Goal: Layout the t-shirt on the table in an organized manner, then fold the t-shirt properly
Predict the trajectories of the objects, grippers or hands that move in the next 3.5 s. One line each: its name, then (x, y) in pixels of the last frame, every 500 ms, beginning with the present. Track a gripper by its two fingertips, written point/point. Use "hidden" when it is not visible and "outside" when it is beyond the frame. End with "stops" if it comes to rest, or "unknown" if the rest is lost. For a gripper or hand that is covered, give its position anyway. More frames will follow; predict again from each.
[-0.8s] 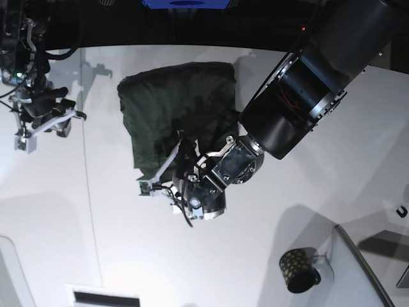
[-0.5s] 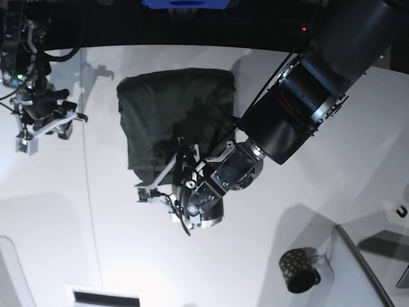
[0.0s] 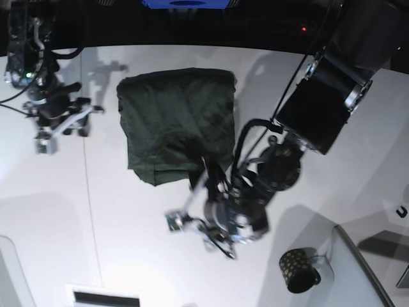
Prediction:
robot's left gripper: (204, 217)/(197, 185) (201, 119)/(201, 118) (217, 85)/(217, 85) (221, 92)/(221, 92) (223, 98)/(223, 98) (255, 52)/(255, 52) outside outside
robot's right gripper: (92, 137)/(78, 136) (137, 125)/(136, 125) (146, 108)/(145, 108) (150, 100)/(149, 100) (152, 111)/(152, 111) (120, 67)/(119, 67) outside outside

